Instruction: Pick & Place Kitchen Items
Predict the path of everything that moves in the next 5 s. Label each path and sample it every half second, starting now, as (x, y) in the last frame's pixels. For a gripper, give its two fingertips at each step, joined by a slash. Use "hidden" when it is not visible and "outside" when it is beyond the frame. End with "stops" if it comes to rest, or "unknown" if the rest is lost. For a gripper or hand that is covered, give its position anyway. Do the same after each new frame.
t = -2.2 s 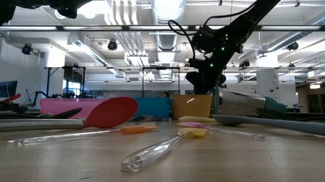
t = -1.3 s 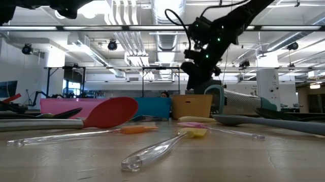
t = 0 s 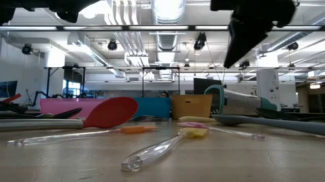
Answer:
grey silicone spoon: (272, 124) (272, 124) (272, 124) (269, 122) (258, 114) (221, 48) (212, 8) (195, 4) (190, 5) (185, 5) (182, 6)
robot's left gripper: outside outside outside outside outside outside outside (124, 2)/outside outside outside outside
robot's right gripper: (229, 68)/(228, 67) (251, 94)/(252, 92) (252, 115)/(255, 112) (250, 129)/(253, 128) (237, 116)/(237, 116) (194, 43)/(194, 43) outside outside outside outside outside

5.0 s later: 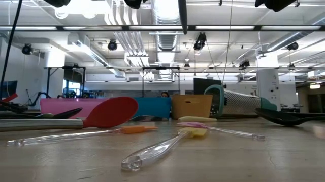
grey silicone spoon: (182, 6) (182, 6) (183, 7) (170, 11) (140, 17) (115, 31) (103, 57) (94, 81) (92, 94) (91, 96) (88, 92)
robot's left gripper: outside outside outside outside (141, 13)/(142, 12) (112, 36)/(113, 37) (92, 61)/(92, 64) (81, 91)/(81, 93) (76, 100)/(76, 103) (75, 103)/(75, 105) (72, 90)/(73, 92)
robot's right gripper: outside outside outside outside (201, 28)/(199, 33) (213, 59)/(212, 61) (214, 62)/(214, 64) stops

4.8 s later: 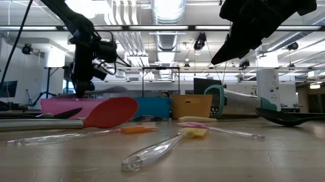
grey silicone spoon: (91, 93) (82, 90) (79, 99) hidden hidden hidden hidden hidden hidden hidden hidden
robot's left gripper: (78, 95)/(78, 97) (70, 92)/(70, 94) (67, 101)/(67, 103) (76, 106)/(76, 108) (75, 101)/(76, 106) (66, 80)/(68, 85) (68, 61)/(73, 64) (64, 43)/(71, 43) (68, 54)/(76, 53) (69, 80)/(73, 81) (40, 91)/(32, 93)
robot's right gripper: (213, 62)/(213, 64) (213, 62)/(213, 63) (212, 61)/(212, 62) (213, 62)/(212, 63) (216, 70)/(215, 71) (216, 71)/(215, 71) (215, 69)/(214, 70) (215, 69)/(214, 70) (215, 69)/(214, 70) (215, 69)/(214, 70) (210, 63)/(210, 64)

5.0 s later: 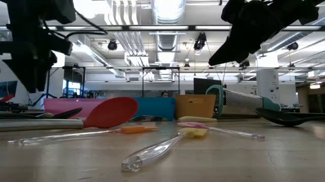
robot's left gripper: (40, 91)/(32, 93) (37, 95)/(24, 98) (37, 101)/(26, 105) (41, 109)/(29, 115) (44, 114)/(33, 120) (39, 119)/(30, 125) (38, 119)/(38, 119) (50, 107)/(49, 107) (64, 108)/(61, 110) (72, 110)/(65, 113) (73, 112)/(65, 115)

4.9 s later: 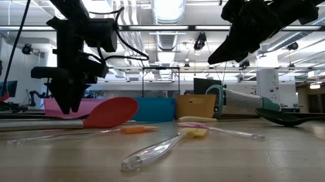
green-handled knife: (49, 117) (49, 117) (51, 113) (60, 106) (93, 81) (144, 50) (147, 64) (154, 64) (149, 65) (155, 53) (161, 42)
robot's left gripper: (74, 112)/(66, 114) (71, 123)/(61, 126) (71, 125)/(69, 125) (81, 112)/(80, 112) (122, 73)/(121, 73) (164, 16)/(163, 16) (149, 61)/(148, 63) (159, 42)/(159, 43) (147, 46)/(147, 47) (151, 32)/(150, 32) (155, 6)/(155, 7)
robot's right gripper: (210, 62)/(209, 63) (210, 62)/(209, 64) (211, 64)/(211, 66) (211, 65)/(211, 67) (215, 72)/(215, 73) (214, 70)/(213, 71) (212, 68)/(211, 69) (208, 61)/(207, 62) (202, 49)/(201, 50) (187, 26)/(187, 26) (170, 35)/(171, 32)

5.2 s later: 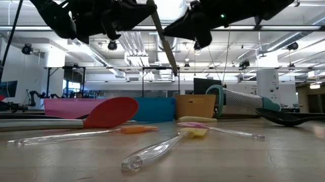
green-handled knife: (164, 37) (163, 37) (163, 48) (157, 70) (148, 94) (143, 103) (144, 101) hidden hidden hidden hidden
robot's left gripper: (155, 8)/(155, 8) (156, 7)/(155, 8) outside outside outside outside outside outside outside outside outside
robot's right gripper: (163, 33)/(165, 30) (157, 34)/(158, 33) (160, 44)/(160, 44) (150, 76)/(150, 75) (142, 93)/(141, 93) (139, 102)/(139, 102) (139, 100)/(138, 100) (139, 98)/(137, 96) (155, 63)/(154, 63) (187, 13)/(187, 13) outside

